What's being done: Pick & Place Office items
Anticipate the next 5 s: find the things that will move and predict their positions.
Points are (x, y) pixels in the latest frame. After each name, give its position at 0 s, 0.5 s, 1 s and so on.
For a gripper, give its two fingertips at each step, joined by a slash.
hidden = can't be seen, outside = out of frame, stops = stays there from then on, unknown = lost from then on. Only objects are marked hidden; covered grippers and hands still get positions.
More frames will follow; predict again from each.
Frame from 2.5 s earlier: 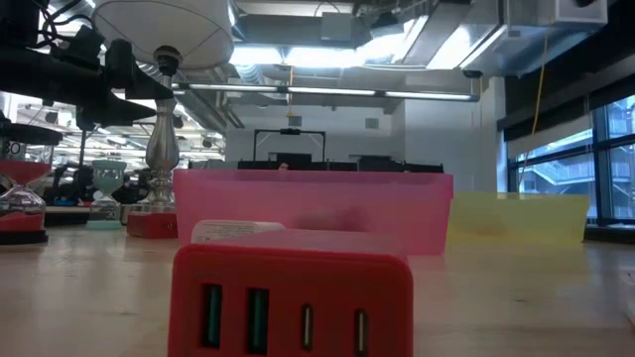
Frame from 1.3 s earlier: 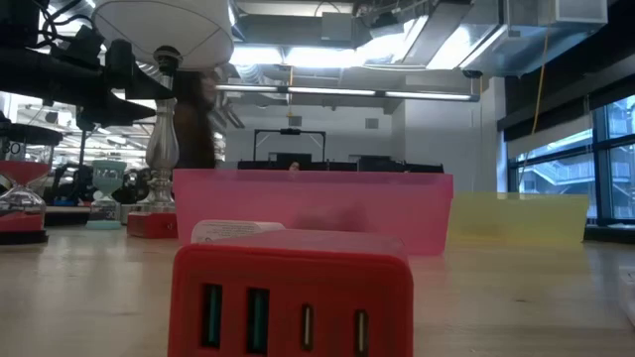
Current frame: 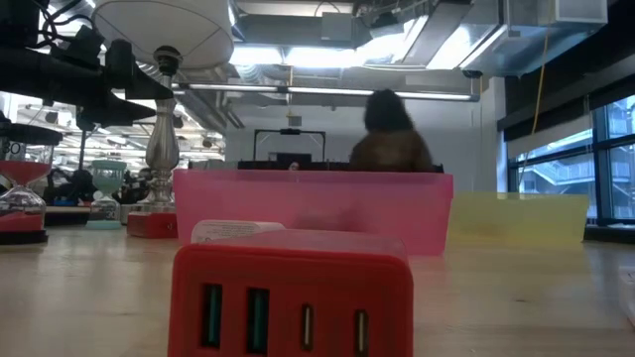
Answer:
black-capped hourglass with pale sand: hidden hidden hidden (533, 87) (458, 119) (384, 151) hidden hidden hidden hidden hidden
robot's right gripper: outside outside outside (561, 39)/(541, 64) (380, 92)/(401, 102) (348, 135)/(369, 143) (355, 153)/(376, 159) (355, 172)/(376, 177) (355, 173)/(378, 176) (381, 105)/(400, 114) (528, 71)/(526, 86)

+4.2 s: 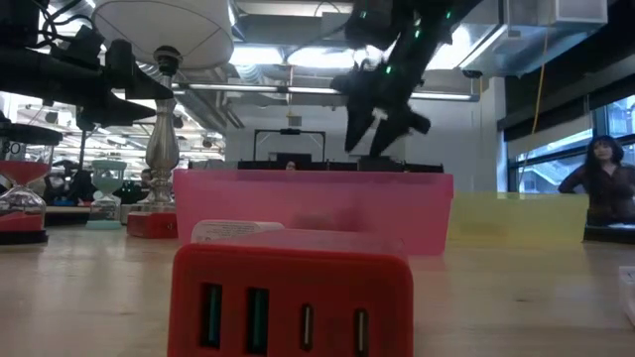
robot's right gripper: (348, 149)/(371, 157) (448, 92)/(459, 100) (591, 107)/(574, 117) outside outside outside outside outside outside outside outside

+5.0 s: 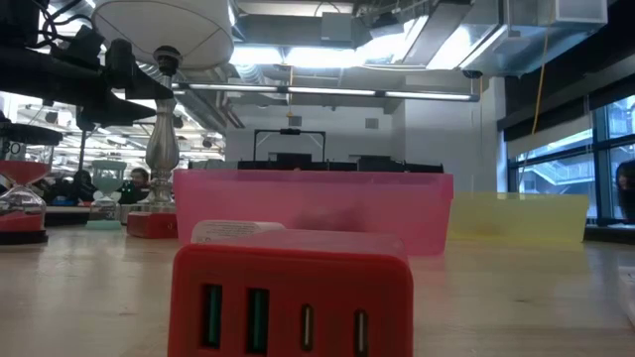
teal charger block: hidden hidden (509, 142) (498, 159) hidden hidden hidden hidden hidden hidden hidden
robot's right gripper: outside outside outside (474, 162)/(481, 163) (488, 203)/(496, 202) (491, 218)/(501, 217) (477, 208)/(497, 207) (413, 128)/(427, 136) (401, 89)/(413, 102) (411, 72)/(422, 91) (399, 40)/(410, 60)

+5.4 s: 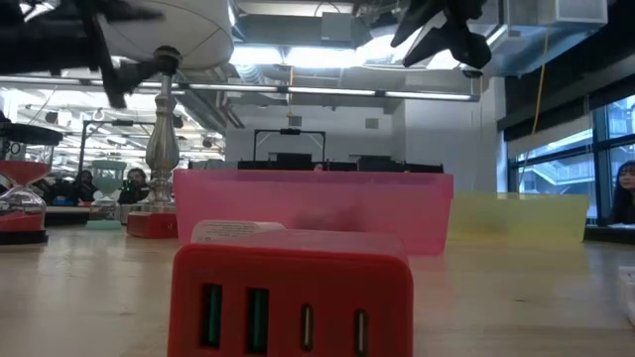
mint green hourglass: (106, 195) (106, 195) (106, 195) (106, 195) (107, 195) (109, 194) (111, 193) (177, 175) (282, 165) hidden hidden
robot's left gripper: (173, 60)/(165, 16) (174, 53)/(168, 9) (172, 93)/(194, 71) (110, 140)/(150, 138) (93, 161)/(137, 167) (89, 168)/(132, 178) (99, 170)/(126, 175) (185, 115)/(208, 112) (286, 131)/(305, 126) (266, 179)/(285, 179) (263, 178)/(284, 179)
robot's right gripper: (393, 46)/(405, 65) (389, 45)/(401, 63) (390, 44)/(401, 63) (389, 52)/(399, 68) (389, 63)/(399, 76) stops

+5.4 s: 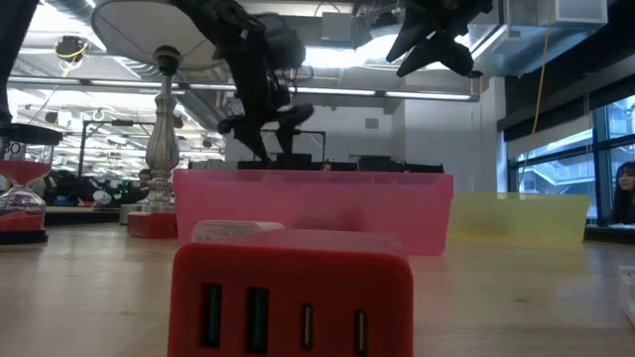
red charger block: (154, 225) (154, 225) (154, 225) (154, 225) (154, 225) (155, 225) (195, 151) (259, 110) (278, 131) (284, 158) hidden
black-capped hourglass with red sand: (20, 184) (20, 184) (20, 184) (20, 184) (12, 184) (1, 182) stops
robot's left gripper: (268, 161)/(290, 159) (255, 90)/(259, 82) (173, 95)/(134, 81) (180, 171)/(143, 172) (182, 204)/(142, 212) (170, 234)/(134, 241) (195, 172)/(180, 176) (273, 103)/(273, 93) (272, 170)/(277, 164) (277, 184)/(282, 181) (271, 212)/(275, 213)

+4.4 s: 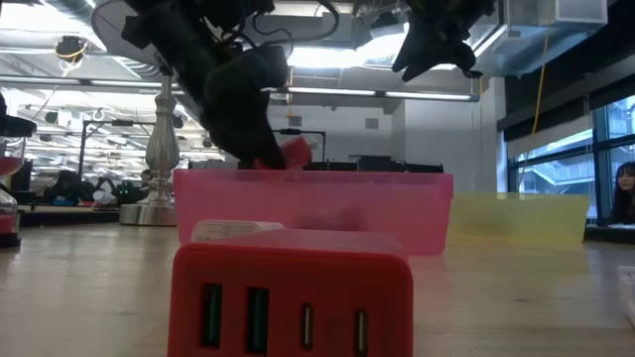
black-capped hourglass with red sand: (1, 182) (1, 182) (1, 182) (1, 182) (1, 182) (1, 182) (0, 182) hidden hidden (188, 123) (262, 127)
robot's left gripper: (276, 176)/(283, 171) (272, 211)/(275, 212) (275, 206)/(282, 204) (278, 150)/(284, 141) (153, 89)/(167, 78) (76, 67)/(95, 61) (9, 143)/(48, 135) outside/(12, 155) outside/(25, 140) (188, 102)/(211, 93) (260, 129)/(280, 123)

